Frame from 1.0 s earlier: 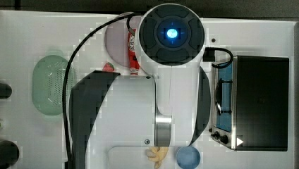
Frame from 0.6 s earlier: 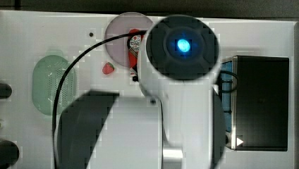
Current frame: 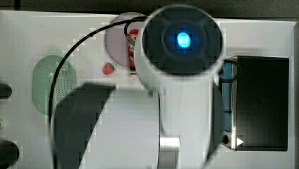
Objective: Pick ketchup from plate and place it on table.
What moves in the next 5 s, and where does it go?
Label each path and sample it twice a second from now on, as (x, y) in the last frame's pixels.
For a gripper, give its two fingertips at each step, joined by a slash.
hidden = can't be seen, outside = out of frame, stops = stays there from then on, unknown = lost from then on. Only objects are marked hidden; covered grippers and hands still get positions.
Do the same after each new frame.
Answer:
red ketchup bottle: (135, 51) (135, 51) (135, 51) hidden hidden hidden hidden hidden hidden (171, 75) hidden
gripper: (169, 90)/(144, 66) (160, 74)/(141, 58) (157, 63)/(138, 54) (152, 48)/(132, 44) (147, 53)/(129, 52) (144, 53)/(131, 53) (144, 48)/(131, 47) (146, 45)/(130, 42) (163, 52)/(143, 48) (180, 84)/(163, 78) (166, 108)/(153, 103)

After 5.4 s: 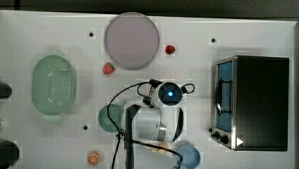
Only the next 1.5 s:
gripper: (166, 108)/(151, 103) (169, 104)/(149, 98) (173, 95)/(149, 77) (180, 103)/(153, 80)

